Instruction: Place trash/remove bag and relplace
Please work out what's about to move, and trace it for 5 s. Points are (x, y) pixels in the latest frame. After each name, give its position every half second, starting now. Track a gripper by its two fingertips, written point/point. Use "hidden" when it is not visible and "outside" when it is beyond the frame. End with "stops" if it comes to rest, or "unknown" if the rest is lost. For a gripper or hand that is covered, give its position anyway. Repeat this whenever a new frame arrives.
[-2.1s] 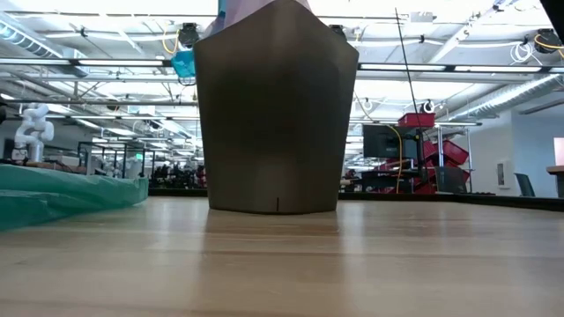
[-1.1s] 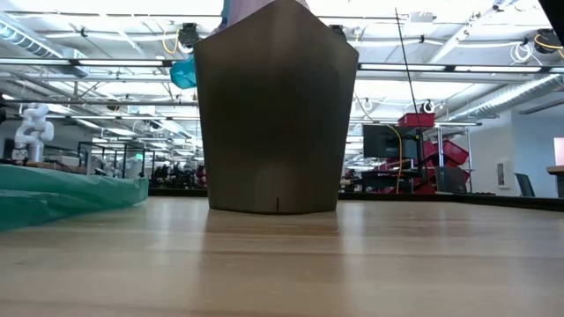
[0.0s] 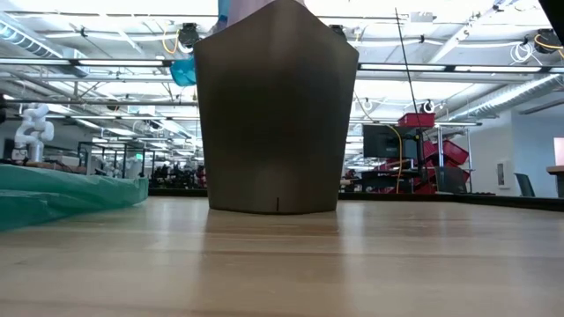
robot's right gripper: outside outside outside outside outside outside outside (263, 4)/(263, 4) outside outside outside/(240, 24)

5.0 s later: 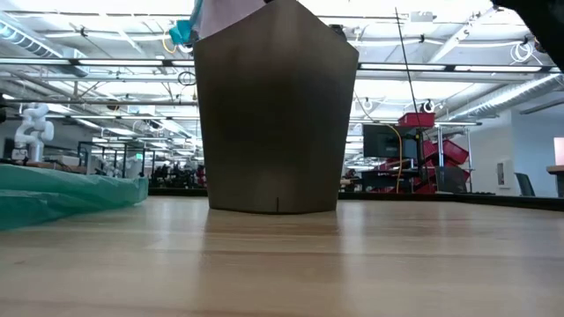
pink trash bag with blue drawstring: (263, 95) (263, 94) (263, 92) (269, 82) (304, 37) (345, 27) (395, 70) (428, 105) (434, 130) (440, 156) (445, 172)
robot's right gripper: outside/(240, 24) (206, 29)/(213, 36) (212, 39)/(212, 39) outside outside outside (392, 16)/(392, 16) (422, 83)/(422, 83) (416, 138)/(416, 138) (410, 146)/(410, 146) (432, 181)/(432, 181)

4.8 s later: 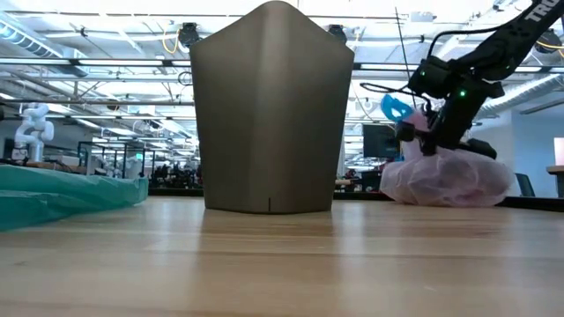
pink trash bag with blue drawstring: (443, 171) (448, 173) (447, 169) (443, 163) (441, 157) (438, 152) (436, 153) (435, 155) (433, 163) (431, 170) (430, 168)
robot's right gripper: (421, 171)/(421, 171) (426, 187)/(426, 187) (413, 166)/(423, 170) (403, 126)/(418, 137) (404, 98)/(418, 110) (422, 95)/(437, 101) (424, 110)/(451, 123) (434, 78)/(459, 90) (413, 105)/(413, 106) (421, 174)/(421, 174) (408, 80)/(408, 80)

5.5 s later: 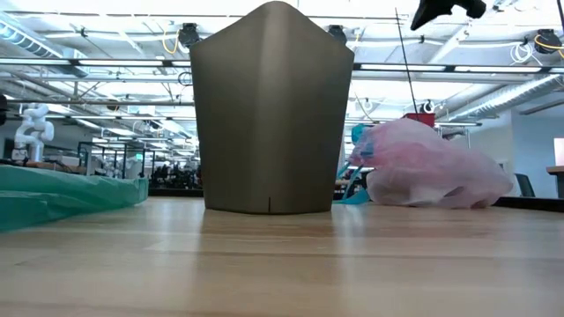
green trash bag: (60, 195) (60, 195) (60, 195) (60, 195) (60, 195) (57, 191) (67, 168) (103, 122) (139, 76) (154, 59) (154, 62)
robot's left gripper: outside (151, 41)/(151, 41) (98, 109)/(97, 108) (112, 150)/(106, 145) (119, 184)/(114, 180) (92, 201)/(91, 200) (111, 138)/(111, 138) (132, 26)/(132, 26) outside outside outside
robot's right gripper: (411, 29)/(411, 29) (406, 30)/(406, 30) (403, 29)/(404, 29) (400, 26)/(401, 26) (395, 20)/(396, 21) (395, 20)/(395, 21) (389, 11)/(390, 12) outside outside outside outside

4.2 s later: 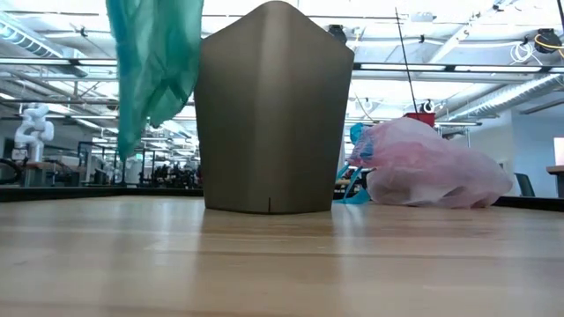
green trash bag: (153, 58) (154, 60) (154, 63) (170, 44) (189, 19) hidden hidden hidden hidden (206, 3) (217, 4)

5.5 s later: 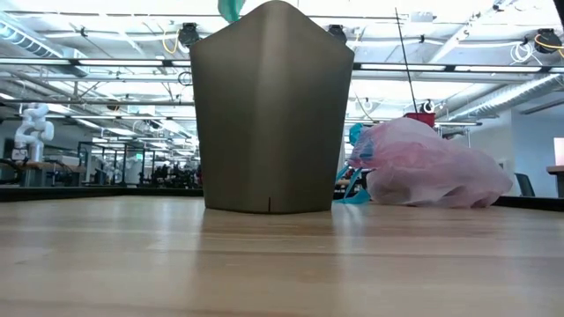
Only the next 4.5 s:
green trash bag: (231, 6) (256, 14) (235, 9) (219, 5) hidden hidden hidden (228, 11) (213, 13) (220, 14)

